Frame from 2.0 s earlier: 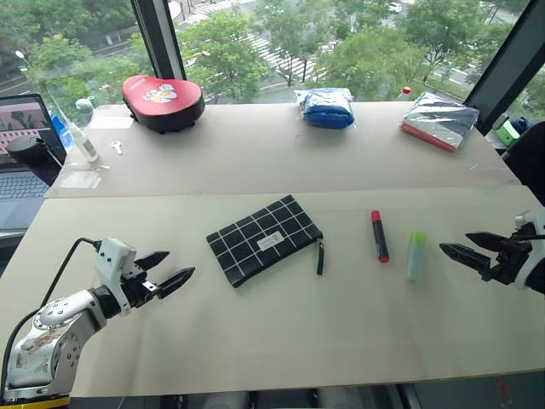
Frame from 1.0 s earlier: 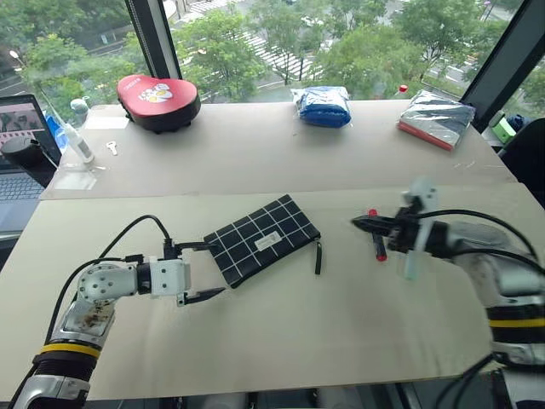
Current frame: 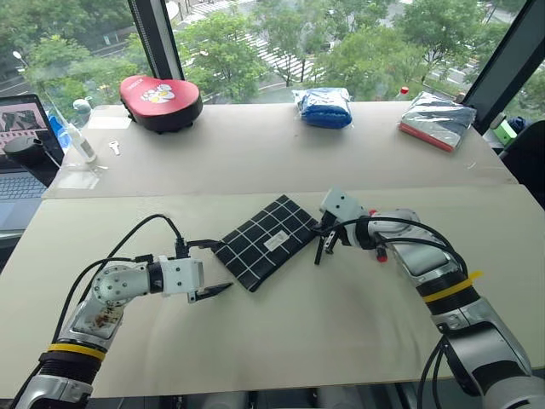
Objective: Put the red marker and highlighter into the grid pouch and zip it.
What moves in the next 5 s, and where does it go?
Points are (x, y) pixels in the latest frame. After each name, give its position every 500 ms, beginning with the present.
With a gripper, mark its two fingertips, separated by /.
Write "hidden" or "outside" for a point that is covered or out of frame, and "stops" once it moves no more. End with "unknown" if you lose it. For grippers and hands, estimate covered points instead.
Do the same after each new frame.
black grid pouch: (266, 243) (266, 243) (266, 244) (266, 244) (262, 244) (257, 240) (273, 207) (278, 207) (282, 208) (286, 210) (288, 211)
left gripper: (226, 243)/(232, 284) (244, 240)/(253, 278) (257, 238)/(266, 276) (265, 241)/(273, 273) (268, 260)/(272, 263) (267, 256)/(270, 260) (272, 221)/(274, 225) (275, 219)/(278, 223) (279, 218)/(281, 223) (283, 219)/(285, 223) (285, 217)/(287, 221)
right gripper: (312, 227)/(309, 230) (311, 228)/(309, 232) (311, 230)/(308, 233) (310, 231)/(308, 234) (307, 231)/(305, 234) (313, 214)/(299, 224) (336, 211)/(322, 219) (331, 204)/(314, 212) (321, 212)/(309, 218) (309, 227)/(303, 232) (298, 235)/(295, 238)

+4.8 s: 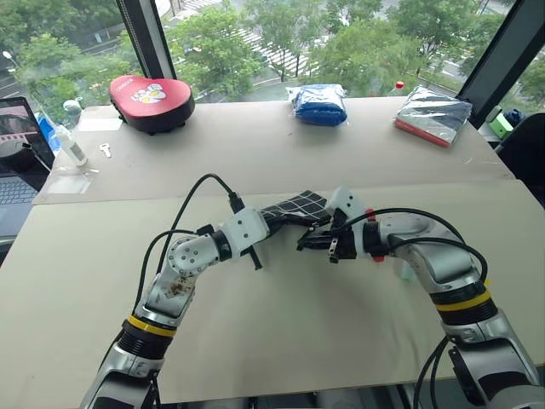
black grid pouch: (287, 212) (289, 209) (291, 207) (293, 207) (296, 209) (301, 211) (305, 213) (303, 218) (302, 224) (301, 230) (303, 230)
green highlighter: (410, 255) hidden hidden hidden (417, 257) (417, 257) (417, 257) (411, 240) (403, 218) (395, 197) (385, 222)
left gripper: (285, 218)/(287, 222) (284, 215)/(286, 219) (282, 212)/(285, 216) (284, 215)/(287, 219) (288, 221)/(290, 225) (290, 223)/(293, 228) (294, 226)/(296, 230) (293, 231)/(295, 235) (291, 238)/(293, 242) (290, 245)/(291, 249) (291, 245)/(293, 249)
right gripper: (301, 239)/(298, 242) (294, 229)/(291, 233) (287, 220)/(283, 223) (314, 231)/(308, 241) (365, 246)/(356, 267) (406, 247)/(389, 258) (425, 251)/(401, 254) (419, 238)/(399, 244) (408, 216)/(394, 225) (397, 193)/(388, 206) (390, 217)/(383, 232)

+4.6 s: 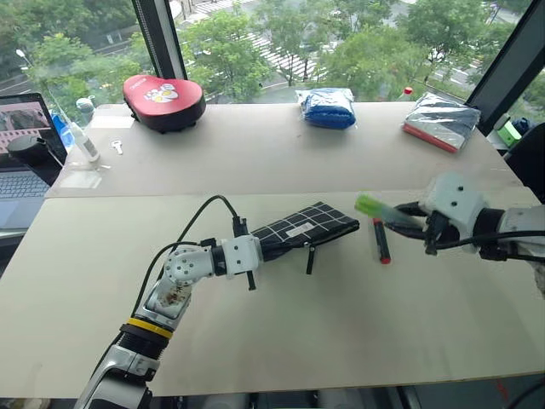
black grid pouch: (301, 230) (304, 230) (306, 231) (307, 231) (304, 222) (301, 213) (303, 219) (307, 225) (309, 229) stops
green highlighter: (387, 214) (385, 224) (383, 235) (380, 242) hidden hidden hidden hidden hidden hidden hidden
right gripper: (392, 209)/(384, 223) (389, 219)/(382, 234) (387, 229)/(380, 244) (384, 237)/(378, 251) (345, 228)/(341, 242) (307, 220)/(305, 233) (318, 214)/(313, 238) (332, 209)/(324, 238) (368, 218)/(356, 238) (388, 228)/(372, 241) (385, 233)/(375, 239)

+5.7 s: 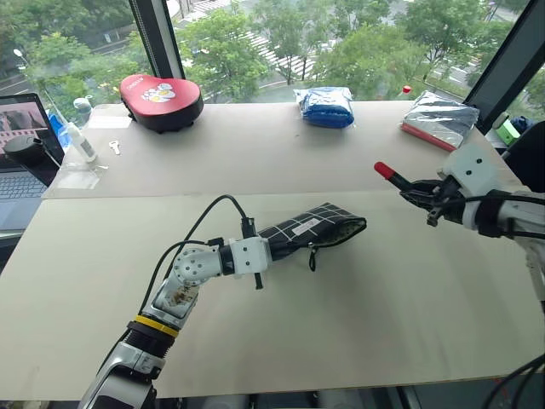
black grid pouch: (309, 231) (308, 230) (307, 228) (307, 227) (307, 225) (310, 228) (310, 229) (314, 231) (318, 232) (323, 233) (318, 232)
red marker: (403, 184) (380, 224) (368, 239) hidden hidden hidden hidden hidden hidden hidden hidden
right gripper: (405, 185)/(399, 193) (386, 222)/(383, 231) (363, 234)/(361, 245) (335, 231)/(334, 243) (307, 228)/(307, 242) (381, 221)/(375, 245) (329, 244)/(318, 262) (329, 242)/(319, 256) (337, 243)/(331, 250) (355, 240)/(352, 244) (365, 246)/(358, 256)

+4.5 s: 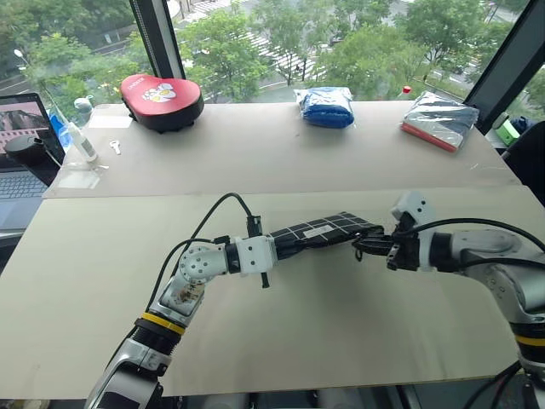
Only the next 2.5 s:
black grid pouch: (323, 233) (318, 232) (314, 232) (314, 240) (312, 248) (311, 251)
left gripper: (306, 242)/(307, 246) (303, 243)/(305, 247) (301, 245)/(302, 249) (301, 247)/(302, 259) (290, 225)/(296, 251) (274, 191)/(290, 220)
right gripper: (355, 240)/(352, 244) (365, 246)/(358, 256) (384, 248)/(374, 262) (420, 244)/(410, 259) (416, 249)/(405, 265) (408, 246)/(399, 262)

